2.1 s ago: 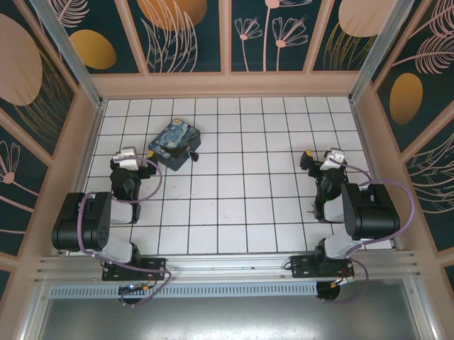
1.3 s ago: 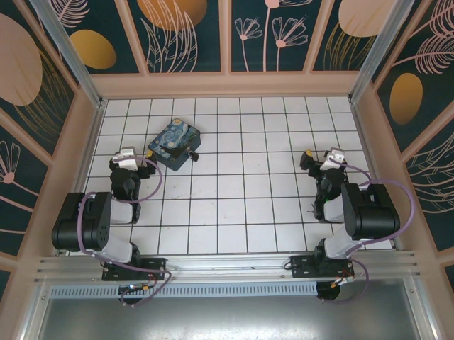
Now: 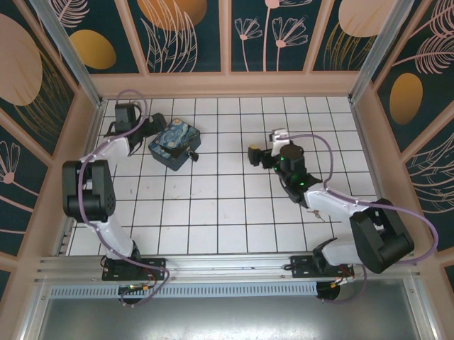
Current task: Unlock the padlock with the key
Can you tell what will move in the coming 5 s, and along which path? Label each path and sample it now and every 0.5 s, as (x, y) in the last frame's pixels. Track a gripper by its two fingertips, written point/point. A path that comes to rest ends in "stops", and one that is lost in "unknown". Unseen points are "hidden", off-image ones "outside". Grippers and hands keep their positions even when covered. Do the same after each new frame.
Starry Night tin box: (175, 144) (193, 149) (212, 153) (227, 157) stops
small black padlock: (194, 156) (206, 163) (218, 171) (228, 176) stops
small keys on a ring: (316, 212) (316, 212) (316, 212) (316, 212) (316, 212) (316, 212) (316, 212) (316, 212) (316, 212) (316, 212) (301, 207)
robot's left gripper: (141, 130)/(160, 121) (173, 129)/(191, 127) (231, 134)/(244, 137) (184, 141)/(204, 138) (167, 144)/(193, 140) (183, 148)/(208, 145) (182, 147)/(207, 144) stops
robot's right gripper: (253, 146)/(277, 141) (236, 157)/(260, 149) (247, 151)/(272, 147) (277, 154)/(294, 160) (333, 178)/(341, 196) (319, 192)/(322, 200) (319, 202)/(323, 208) (318, 204)/(321, 208) (316, 207)/(320, 212) (314, 210)/(316, 212) (315, 211)/(315, 211)

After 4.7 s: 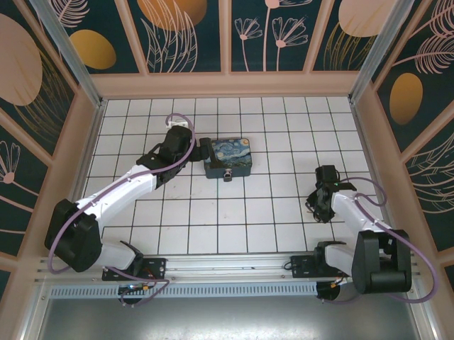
small keys on a ring: (316, 212) (291, 205) (248, 195) (233, 195) hidden hidden hidden (224, 205) stops
robot's left gripper: (180, 145)/(205, 142) (181, 145)/(206, 142) (184, 154)/(208, 152) (187, 155)/(210, 154) (215, 193)/(232, 197) (230, 185)/(246, 190) (227, 196)/(242, 202) (223, 201)/(241, 205) (202, 187)/(220, 187) (188, 189)/(205, 185) (187, 184)/(205, 181)
robot's right gripper: (313, 210)/(316, 214) (313, 208)/(313, 208) (248, 189)/(248, 189) (236, 192)/(243, 194) (256, 193)/(261, 196) (266, 192)/(271, 196) (265, 191)/(269, 195) (261, 193)/(265, 196) (235, 203)/(238, 205) (226, 201)/(230, 203) (225, 203)/(228, 204)

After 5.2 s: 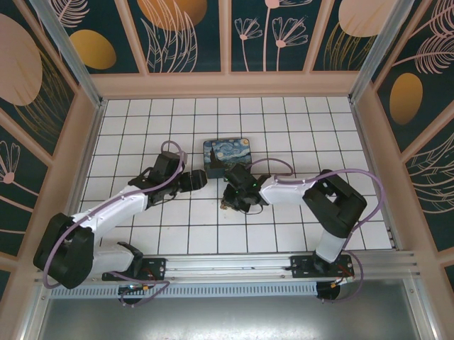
robot's left gripper: (186, 181)/(204, 178) (199, 192)/(215, 191) (199, 192)/(215, 189) (197, 188)/(213, 184) (196, 187)/(212, 183) (192, 183)/(208, 179) (191, 184)/(207, 180) (187, 188)/(203, 184) (183, 187)/(199, 182) stops
robot's right gripper: (226, 203)/(228, 204) (228, 200)/(228, 200) (233, 197)/(233, 197) (230, 197)/(237, 200) (231, 199)/(236, 200) (230, 198)/(235, 200) (224, 196)/(228, 198) (221, 196)/(227, 198) (222, 199)/(228, 200) (224, 201)/(229, 201) (225, 200)/(225, 200)

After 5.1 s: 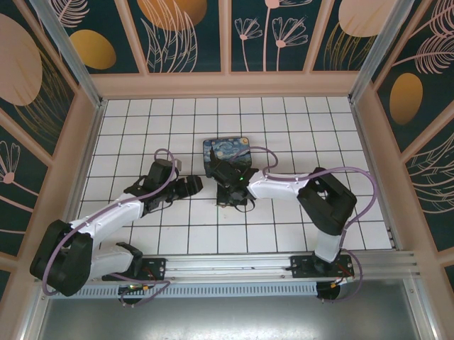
robot's left gripper: (185, 189)/(200, 184) (186, 190)/(201, 184) (185, 189)/(200, 183) (184, 188)/(199, 182) (186, 187)/(201, 181) (190, 187)/(205, 181) (188, 185)/(203, 178) (188, 187)/(202, 181) (190, 188)/(204, 183) (194, 195)/(208, 189) (205, 198)/(214, 190)

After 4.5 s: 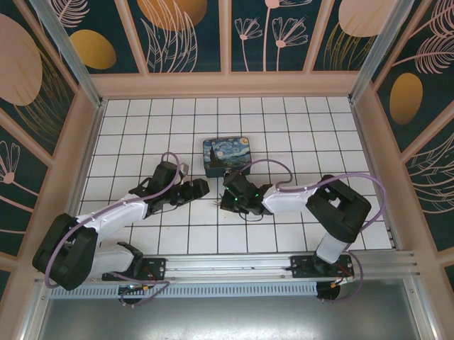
small keys on a ring: (219, 203) (219, 202) (219, 200) (219, 200) (219, 199) (222, 197) (227, 192) (230, 188) (231, 183) (226, 180) (227, 175)
robot's left gripper: (194, 195)/(208, 189) (205, 198)/(214, 190) (210, 196)/(216, 191) (213, 197)/(217, 195) (214, 197)/(216, 196) (215, 198)/(215, 197) (218, 194)/(219, 194) (226, 188)/(226, 188) (225, 182)/(225, 181) (219, 177)/(219, 176) (219, 174)/(219, 173)
robot's right gripper: (225, 203)/(225, 203) (224, 201)/(224, 201) (225, 199)/(225, 199) (223, 198)/(223, 198) (223, 198)/(223, 198) (224, 198)/(224, 198) (227, 192)/(232, 195) (232, 185)/(237, 186) (235, 180)/(240, 179) (230, 185)/(236, 178) (234, 169)/(241, 165)

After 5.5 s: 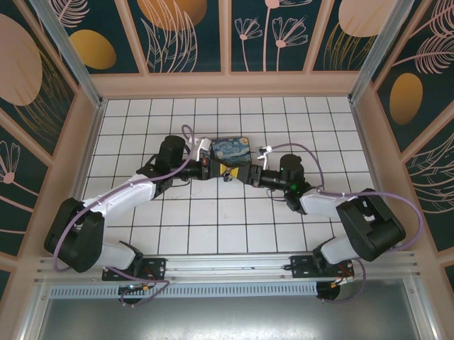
small keys on a ring: (229, 175) (235, 173) (241, 171) (244, 170) (244, 169) (243, 168) (241, 169) (241, 171) stops
robot's left gripper: (224, 168)/(224, 168) (230, 157)/(231, 157) (238, 163)/(238, 164) (238, 165)/(238, 165) (237, 162)/(237, 162) (238, 162)/(238, 162) (237, 162)/(237, 162) (231, 159)/(235, 163) (238, 161)/(241, 165) (238, 164)/(240, 167) (238, 166)/(239, 166)
robot's right gripper: (232, 172)/(236, 173) (246, 158)/(247, 163) (248, 155)/(248, 163) (246, 158)/(246, 164) (245, 160)/(246, 165) (242, 163)/(244, 167) (244, 165)/(244, 166) (245, 166)/(245, 166) (244, 168)/(244, 168) stops

